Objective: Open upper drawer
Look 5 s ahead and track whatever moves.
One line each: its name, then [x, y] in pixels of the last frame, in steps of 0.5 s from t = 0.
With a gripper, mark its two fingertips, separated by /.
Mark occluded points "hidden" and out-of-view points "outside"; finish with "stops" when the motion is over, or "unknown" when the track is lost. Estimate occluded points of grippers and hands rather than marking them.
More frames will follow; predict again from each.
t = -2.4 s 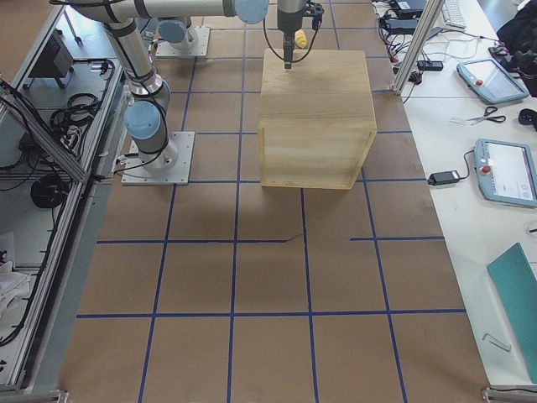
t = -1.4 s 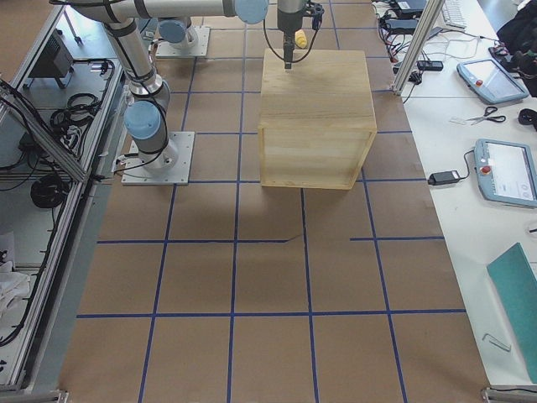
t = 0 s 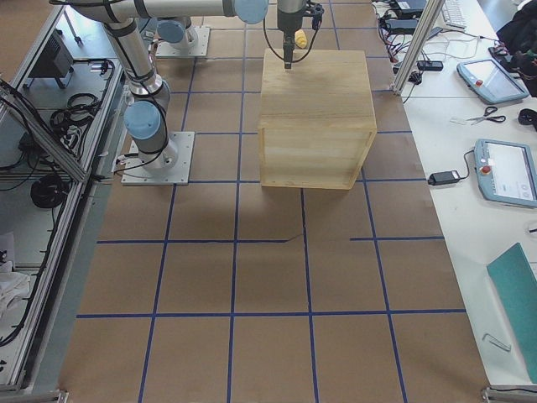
right gripper: outside outside [315, 14]/[315, 11] [315, 21]/[315, 18] [314, 34]/[314, 30] [312, 46]/[312, 43] [310, 53]/[310, 49] [309, 56]/[309, 52] stops

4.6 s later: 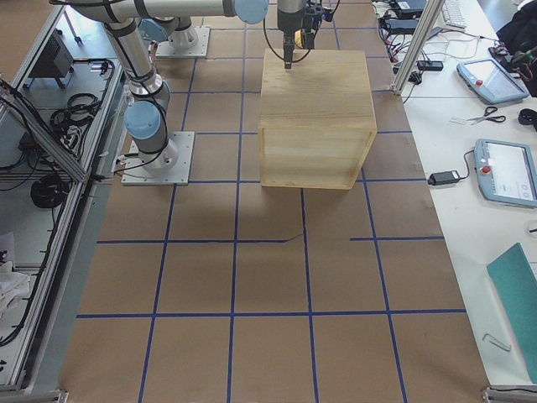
light wooden drawer: hidden hidden hidden hidden hidden [315, 72] [315, 67] [314, 62] [314, 58] [314, 54] [314, 52]
right gripper: [307, 60]/[307, 56] [308, 59]/[308, 56] [310, 58]/[310, 55] [311, 57]/[311, 54] [312, 55]/[312, 52] [314, 53]/[314, 50] [315, 48]/[315, 45] [317, 43]/[317, 40] [319, 38]/[319, 35] [319, 34]/[319, 31] [319, 31]/[319, 27]

